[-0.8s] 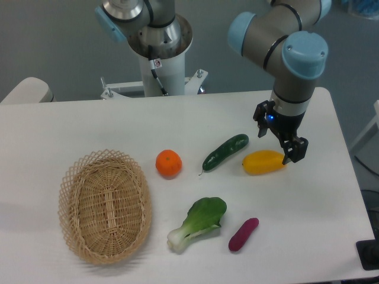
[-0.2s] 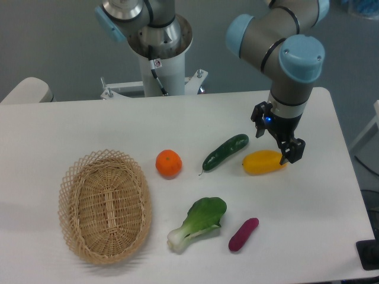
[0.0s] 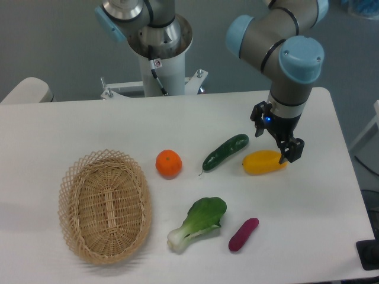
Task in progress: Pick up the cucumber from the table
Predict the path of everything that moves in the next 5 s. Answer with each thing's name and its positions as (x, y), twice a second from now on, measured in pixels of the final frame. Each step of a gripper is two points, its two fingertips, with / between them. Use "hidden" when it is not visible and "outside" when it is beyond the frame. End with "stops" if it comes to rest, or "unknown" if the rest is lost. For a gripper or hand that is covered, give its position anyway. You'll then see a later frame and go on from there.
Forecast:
dark green cucumber: (225, 152) (225, 152) (225, 152) (225, 152) (225, 152) (225, 152) (227, 153) (233, 156) (231, 161) (214, 170) (192, 179)
gripper: (282, 161)/(260, 136) (269, 158)/(249, 134) (260, 154)/(237, 134) (246, 151)/(225, 131) (234, 153)/(215, 132) (235, 158)/(216, 137) (231, 157)/(222, 147) (236, 157)/(232, 153) (242, 157)/(238, 153) (213, 174)/(208, 169) (192, 181)/(187, 176)

